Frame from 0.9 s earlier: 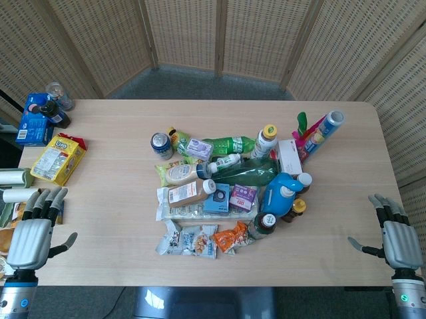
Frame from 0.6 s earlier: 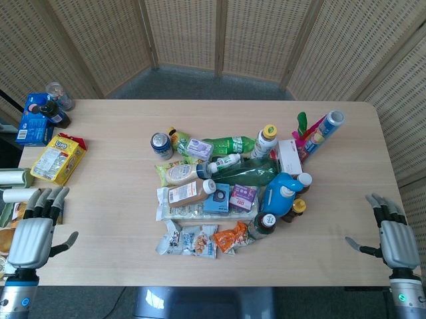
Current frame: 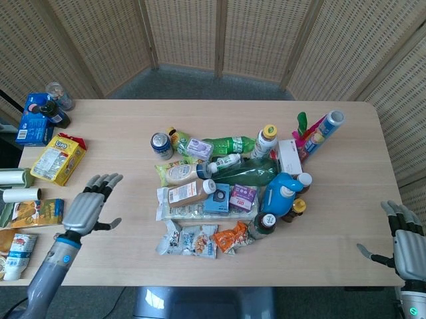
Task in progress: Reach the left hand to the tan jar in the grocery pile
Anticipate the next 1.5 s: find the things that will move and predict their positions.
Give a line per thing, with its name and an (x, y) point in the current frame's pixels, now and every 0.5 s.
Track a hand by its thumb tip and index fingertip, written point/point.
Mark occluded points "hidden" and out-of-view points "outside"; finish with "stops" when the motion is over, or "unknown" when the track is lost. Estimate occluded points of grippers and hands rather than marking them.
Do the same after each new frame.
tan jar with white lid: (190, 193) (190, 193) (190, 193) (178, 183)
left robot hand: (120, 219)/(122, 176) (164, 213)/(180, 170) (184, 211)/(189, 179) (172, 202)/(179, 168)
right robot hand: (358, 245)/(382, 203) (367, 247)/(393, 203) (369, 249)/(396, 206) (368, 249)/(396, 207)

